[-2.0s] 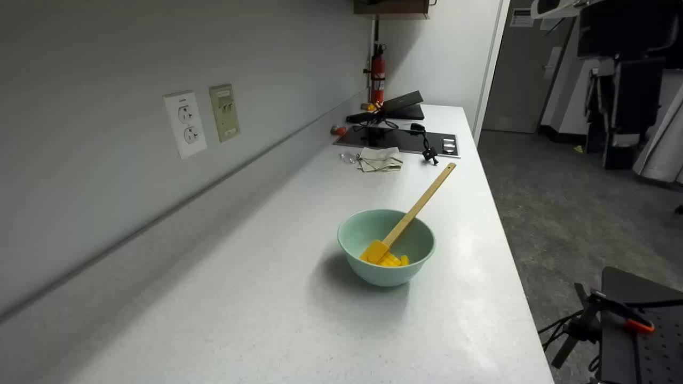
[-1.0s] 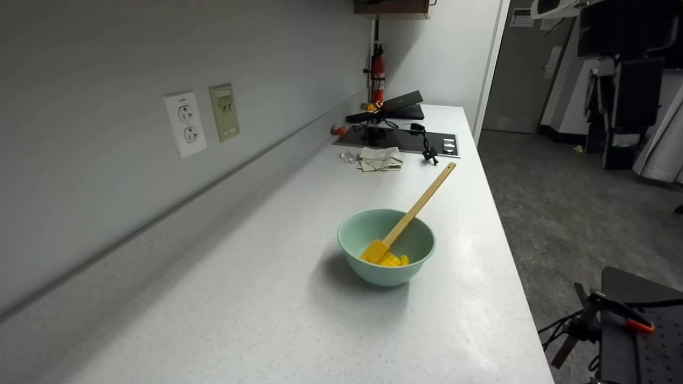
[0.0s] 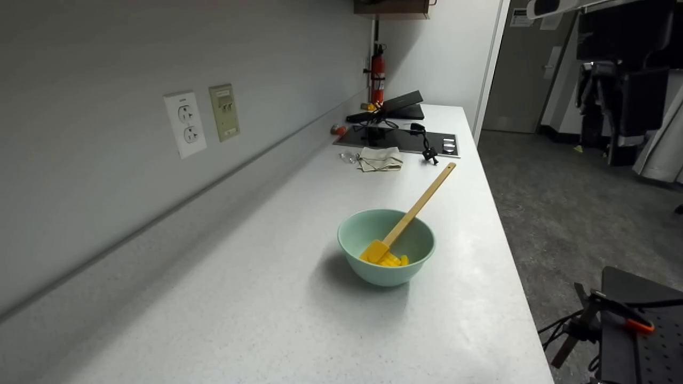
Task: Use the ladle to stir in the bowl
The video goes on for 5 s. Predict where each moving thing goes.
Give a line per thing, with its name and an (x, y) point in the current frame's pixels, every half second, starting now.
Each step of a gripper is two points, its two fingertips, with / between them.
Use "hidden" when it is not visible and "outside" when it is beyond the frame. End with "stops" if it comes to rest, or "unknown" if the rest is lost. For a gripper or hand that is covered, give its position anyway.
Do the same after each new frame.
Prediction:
gripper: (591, 140)/(618, 162) (586, 135)/(617, 160) (564, 132)/(602, 157) (543, 128)/(585, 149) (537, 129)/(581, 148) (511, 123)/(553, 137) (509, 130)/(552, 144) (485, 127)/(525, 140) (439, 139)/(474, 156) (435, 139)/(470, 157) (428, 153)/(462, 171)

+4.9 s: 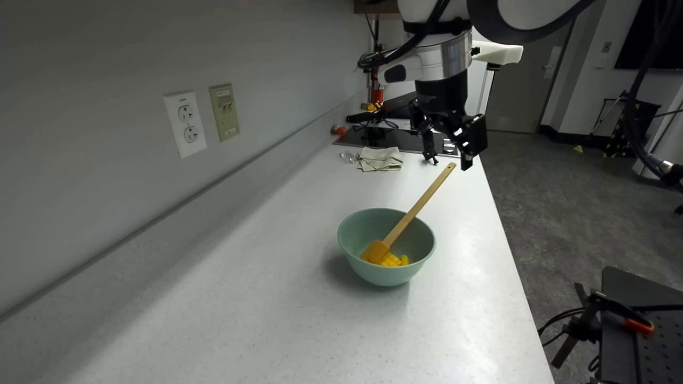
yellow spatula with wooden handle: (409, 214) (409, 214) (409, 214) (408, 215) (406, 215) (416, 212) (420, 203) (416, 193) (413, 193) stops
mint green bowl: (386, 246) (386, 246) (386, 246) (381, 242) (373, 237) (373, 234) (375, 235) stops
small yellow food pieces: (387, 260) (387, 260) (387, 260) (380, 257) (371, 252) (367, 249) (367, 249) (369, 251) stops
gripper: (431, 149)/(465, 166) (428, 164)/(462, 180) (431, 172)/(465, 188) (437, 176)/(464, 188) (448, 181)/(455, 184) (452, 175)/(458, 178) (469, 150)/(476, 153) (454, 131)/(461, 133) (437, 142)/(444, 145) (431, 144)/(438, 146) (451, 129)/(458, 131)

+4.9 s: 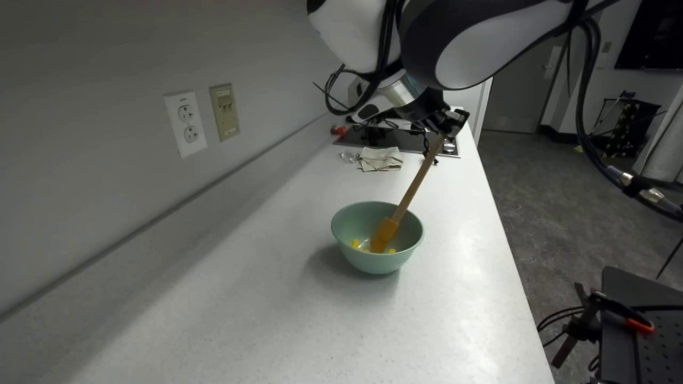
yellow spatula with wooden handle: (408, 196) (413, 195) (418, 194) (398, 201) (392, 203) (405, 197) (402, 196) (396, 196) (390, 196) (396, 195) (386, 204)
mint green bowl: (378, 237) (378, 237) (378, 237) (373, 239) (370, 241) (370, 241) (370, 241) (370, 241) (370, 241) (370, 241) (364, 243)
gripper: (444, 135)/(451, 137) (462, 119)/(469, 121) (449, 135)/(456, 136) (429, 145)/(436, 147) (424, 151)/(430, 153) (443, 135)/(450, 136) (444, 144)/(451, 145) (436, 147)/(442, 149) (428, 139)/(435, 141) (436, 128)/(443, 130) (424, 148)/(430, 150)

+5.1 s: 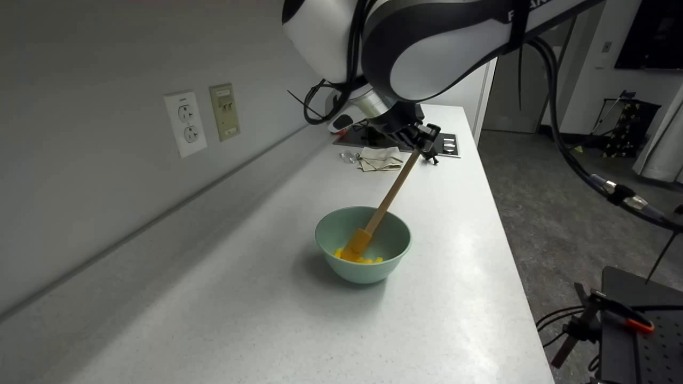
yellow spatula with wooden handle: (383, 207) (388, 204) (390, 204) (388, 210) (379, 213) (378, 206) (378, 208) (376, 212) (367, 208) (376, 206) (385, 207)
mint green bowl: (363, 243) (356, 246) (351, 247) (351, 247) (347, 249) stops
small yellow food pieces: (360, 258) (352, 261) (345, 262) (338, 261) (331, 264) stops
gripper: (421, 151)/(427, 153) (413, 152)/(419, 155) (437, 137)/(444, 139) (428, 154)/(434, 156) (418, 157)/(425, 158) (420, 146)/(427, 147) (426, 142)/(432, 143) (414, 156)/(421, 158) (409, 149)/(416, 151) (421, 143)/(428, 145) (428, 147)/(435, 148)

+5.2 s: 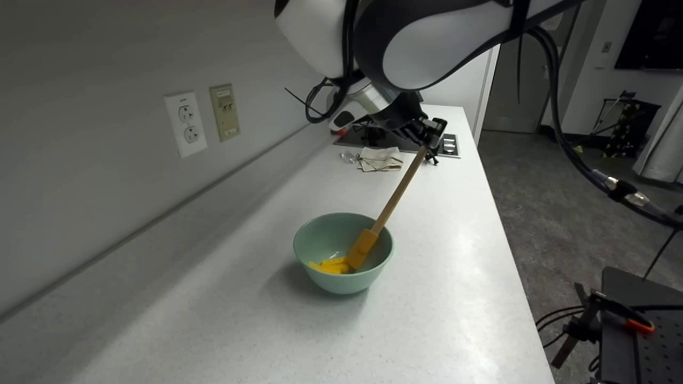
yellow spatula with wooden handle: (388, 207) (380, 212) (379, 219) stops
gripper: (428, 147)/(435, 149) (422, 151)/(429, 153) (417, 149)/(431, 153) (405, 140)/(440, 149) (418, 140)/(456, 148) (448, 143)/(491, 147) (469, 159)/(517, 162) (477, 150)/(532, 157) (447, 128)/(495, 141) (407, 117)/(445, 138) (411, 110)/(455, 135)

